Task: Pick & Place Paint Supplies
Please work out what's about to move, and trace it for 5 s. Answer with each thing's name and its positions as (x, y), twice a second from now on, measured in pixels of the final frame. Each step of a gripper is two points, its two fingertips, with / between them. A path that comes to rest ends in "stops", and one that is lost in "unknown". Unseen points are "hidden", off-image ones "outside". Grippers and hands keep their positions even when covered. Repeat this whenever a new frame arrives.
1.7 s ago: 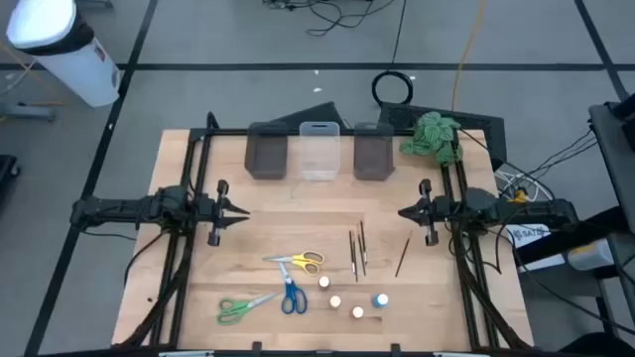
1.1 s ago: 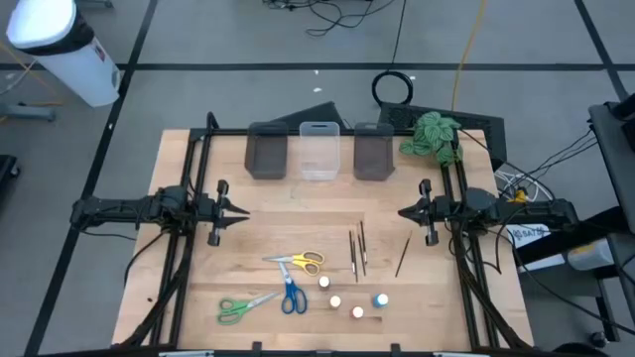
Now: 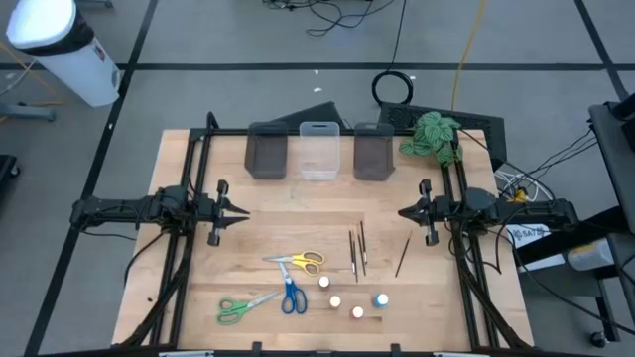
robot's right gripper: (396, 214)/(396, 214) (396, 214)/(396, 214) (396, 214)/(396, 214) (399, 210)/(399, 210) (404, 206)/(404, 206) (407, 198)/(407, 198) (419, 230)/(409, 216) (383, 233)/(392, 225) (401, 237)/(414, 234) (391, 239)/(403, 234) (375, 243)/(383, 233)

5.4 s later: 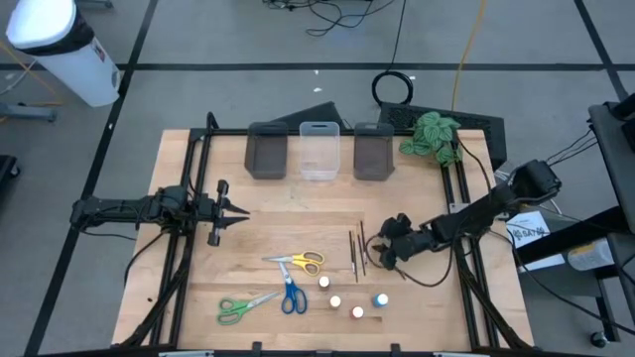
thin dark paintbrush: (390, 261) (391, 260) (393, 254) (395, 248) (396, 237) (391, 204) (384, 166) (379, 156) stops
robot's right gripper: (372, 249)/(377, 238) (377, 248)/(381, 237) (388, 243)/(388, 242) (386, 241)/(386, 241) (374, 224)/(374, 224) (364, 182)/(364, 182) (368, 127)/(368, 127) (366, 132)/(367, 131) (356, 140)/(362, 135) (339, 225)/(339, 215) (361, 244)/(360, 235)

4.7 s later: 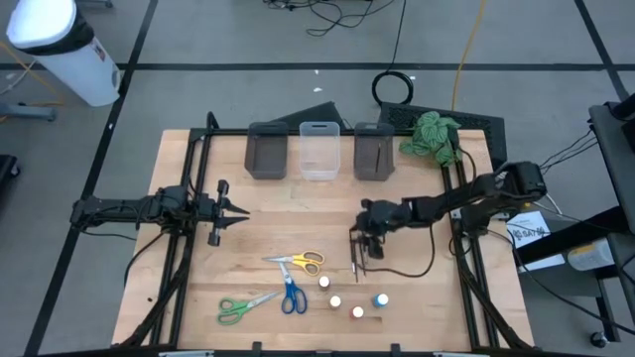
thin dark paintbrush: (363, 241) (365, 238) (373, 235) (381, 232) (385, 233) (387, 236) (388, 237) (387, 238) (386, 236) (378, 216) (383, 220)
robot's right gripper: (349, 240)/(349, 231) (364, 238)/(365, 230) (379, 232)/(381, 224) (376, 242)/(376, 235) (393, 247)/(393, 246) (394, 235)/(394, 234) (398, 245)/(400, 234) (409, 241)/(409, 239) (406, 234)/(406, 234) (387, 220)/(387, 220) (375, 194)/(375, 194)

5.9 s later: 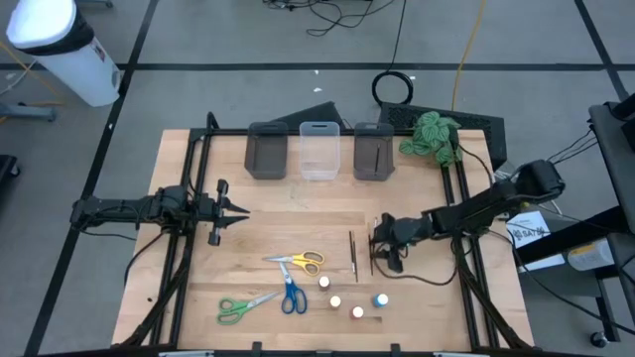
thin dark paintbrush: (393, 228) (392, 229) (391, 230) (391, 231) (390, 231) (391, 230) (396, 225) hidden hidden (377, 156) (371, 160)
robot's right gripper: (368, 256)/(367, 245) (383, 256)/(382, 247) (376, 228)/(379, 217) (377, 231)/(379, 223) (387, 233)/(388, 231) (383, 230)/(383, 229) (371, 218)/(371, 218) (360, 180)/(360, 180) (373, 131)/(373, 131) (369, 136)/(370, 136) (365, 140)/(370, 136)

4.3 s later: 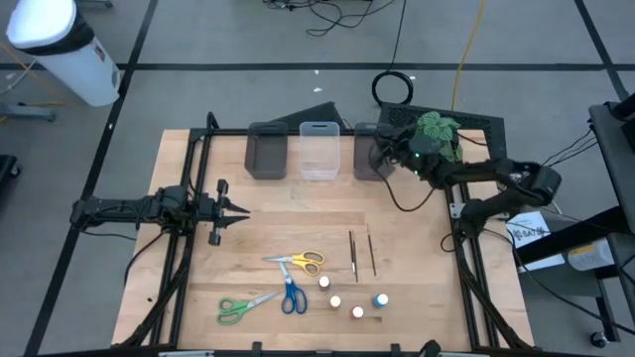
thin dark paintbrush: (371, 251) (371, 251) (371, 251) (371, 251) (371, 251) (376, 249) (385, 237) (381, 225) (378, 213) (375, 204) (376, 206)
robot's right gripper: (371, 133)/(371, 133) (368, 138)/(371, 136) (348, 178)/(350, 170) (356, 229)/(358, 222) (367, 266)/(367, 260) (376, 260)/(375, 257) (367, 229)/(368, 224) (362, 217)/(363, 205) (364, 220)/(365, 213) (375, 216)/(375, 214) (369, 211)/(369, 211)

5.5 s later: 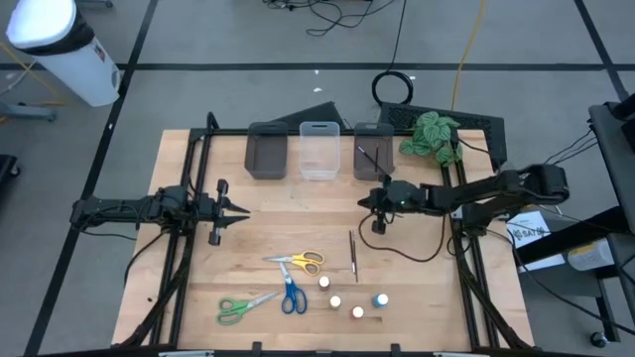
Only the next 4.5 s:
thin dark paintbrush: (377, 208) (374, 177) (374, 158) (372, 159) stops
paintbrush with silver ferrule: (352, 252) (352, 252) (352, 252) (352, 252) (352, 252) (356, 251) (364, 248) (373, 246) (384, 247) (391, 247)
thin dark paintbrush: (355, 259) (355, 259) (355, 259) (355, 259) (355, 259) (360, 258) (371, 256) (387, 254) (410, 253) (425, 253)
robot's right gripper: (356, 202)/(356, 202) (353, 159)/(353, 159) (368, 124)/(368, 124) (366, 130)/(367, 130) (356, 137)/(361, 132) (338, 228)/(337, 222) (348, 254)/(348, 254) (356, 235)/(356, 235) (402, 229)/(406, 224) (409, 242)/(413, 237)

